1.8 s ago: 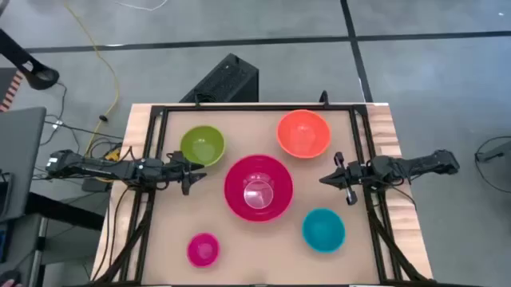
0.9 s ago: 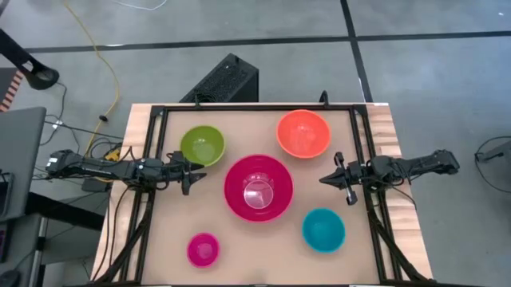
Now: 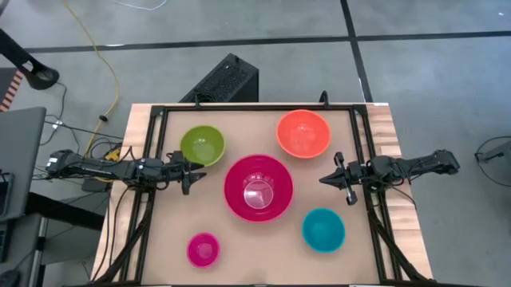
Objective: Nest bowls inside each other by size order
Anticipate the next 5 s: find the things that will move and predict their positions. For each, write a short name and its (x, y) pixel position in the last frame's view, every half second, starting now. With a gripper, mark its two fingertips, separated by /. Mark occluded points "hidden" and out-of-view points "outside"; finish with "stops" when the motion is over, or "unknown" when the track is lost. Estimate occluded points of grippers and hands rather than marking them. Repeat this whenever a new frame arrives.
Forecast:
orange bowl: (303, 134) (303, 134) (303, 134) (303, 134) (303, 134) (303, 134) (303, 134) (304, 134) (302, 133) (293, 127) (270, 158)
robot's left gripper: (205, 167)/(207, 174) (202, 160)/(205, 165) (202, 155)/(204, 156) (193, 126)/(200, 131) stops
robot's right gripper: (320, 182)/(320, 182) (320, 182)/(320, 182) (322, 172)/(322, 172) (327, 133)/(328, 131) (325, 123)/(331, 121) (321, 120)/(331, 117) (318, 127)/(327, 125) (320, 129)/(323, 129) (320, 126)/(320, 126) (308, 121)/(308, 121) (285, 145)/(285, 145)

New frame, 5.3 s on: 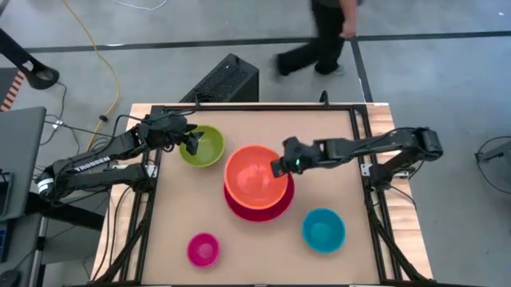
orange bowl: (256, 177) (255, 190) (256, 189) (257, 191) stops
robot's left gripper: (198, 126)/(204, 132) (199, 127)/(204, 133) (199, 129)/(205, 135) (199, 129)/(205, 135) (199, 128)/(205, 134) (199, 128)/(205, 134) (199, 128)/(205, 134) (197, 132)/(203, 137) (192, 138)/(198, 144) stops
robot's right gripper: (273, 166)/(274, 166) (273, 179)/(274, 179) (275, 179)/(275, 179) (274, 179)/(276, 178) (272, 179)/(277, 178) (273, 177)/(280, 175) (274, 168)/(281, 167) (249, 139)/(255, 138) (221, 136)/(227, 134) (219, 144)/(225, 140) (217, 141)/(222, 138)

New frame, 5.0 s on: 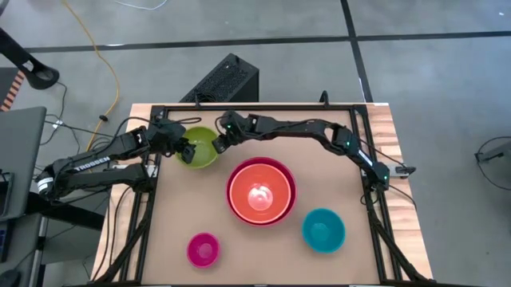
green bowl: (197, 147) (197, 147) (197, 147) (196, 147) (204, 148) (207, 150) (228, 124) (249, 130) (260, 180) (260, 195) (256, 193)
robot's left gripper: (190, 140)/(196, 145) (190, 140)/(196, 145) (190, 140)/(196, 146) (190, 140)/(196, 146) (190, 141)/(196, 146) (191, 140)/(197, 145) (195, 138)/(201, 143) (196, 138)/(202, 144) (198, 142)/(203, 148) (200, 149)/(205, 152) (199, 152)/(204, 158)
robot's right gripper: (217, 141)/(222, 138) (216, 136)/(220, 134) (214, 137)/(221, 133) (215, 143)/(223, 138) (217, 151)/(224, 147) (219, 141)/(220, 140) (242, 116)/(242, 116) (258, 119)/(258, 118) (268, 169)/(268, 169) (262, 179)/(263, 178) (263, 180)/(264, 179)

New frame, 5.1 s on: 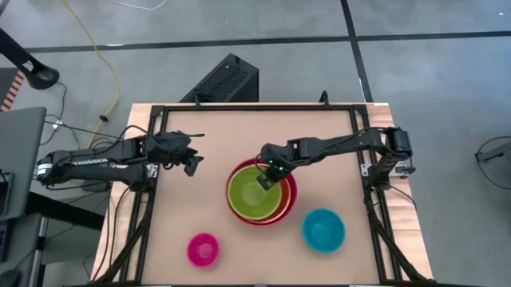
teal bowl: (323, 230) (323, 230) (323, 230) (323, 230) (323, 230) (323, 230) (323, 230) (323, 230) (323, 232) (320, 236) (306, 227)
robot's right gripper: (266, 179)/(266, 179) (271, 178)/(271, 177) (272, 179)/(273, 179) (270, 179)/(273, 177) (272, 171)/(279, 167) (301, 189)/(307, 182) (320, 214)/(324, 204) (327, 219)/(329, 209) (321, 222)/(322, 213) (324, 222)/(324, 222) (313, 217)/(313, 217)

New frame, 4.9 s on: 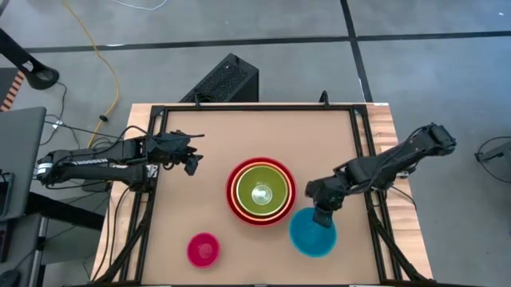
teal bowl: (312, 232) (280, 207) (265, 194) (261, 190) stops
small pink bowl: (203, 250) (203, 250) (203, 250) (203, 250) (203, 250) (203, 250) (203, 250) (203, 249) (203, 249) (201, 250) (203, 231)
robot's left gripper: (198, 150)/(203, 156) (199, 148)/(204, 155) (199, 148)/(204, 154) (199, 148)/(204, 155) (199, 149)/(204, 155) (200, 149)/(205, 155) (200, 195)/(198, 202) (198, 221)/(194, 230) (206, 231)/(204, 241) (206, 237)/(205, 240) (201, 227)/(201, 228)
robot's right gripper: (315, 220)/(316, 219) (286, 195)/(286, 194) (269, 181)/(270, 180) (269, 181)/(270, 180) (268, 180)/(271, 177) (268, 174)/(272, 169) (258, 176)/(261, 171) (250, 184)/(253, 178) (255, 188)/(257, 182) (258, 188)/(260, 182) (266, 186)/(268, 179)

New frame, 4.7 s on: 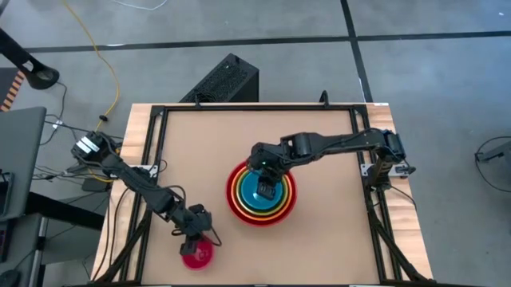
small pink bowl: (196, 252) (208, 217) (236, 163) (245, 163) (254, 162) (259, 173) (260, 187) stops
robot's left gripper: (205, 241)/(205, 241) (214, 202)/(214, 202) (232, 149)/(232, 149) (239, 143)/(239, 143) (240, 145)/(243, 149) (221, 146)/(223, 155) (213, 153)/(214, 160) (213, 152)/(213, 159) (213, 152)/(213, 160) (212, 155)/(212, 162) (193, 144)/(192, 151)
robot's right gripper: (258, 186)/(260, 180) (275, 188)/(277, 181) (258, 157)/(262, 152) (251, 149)/(256, 145) (258, 145)/(258, 145) (267, 165)/(267, 165) (268, 178)/(268, 178) (266, 182)/(266, 182) (266, 183)/(270, 181) (269, 179)/(273, 174) (288, 170)/(289, 162)

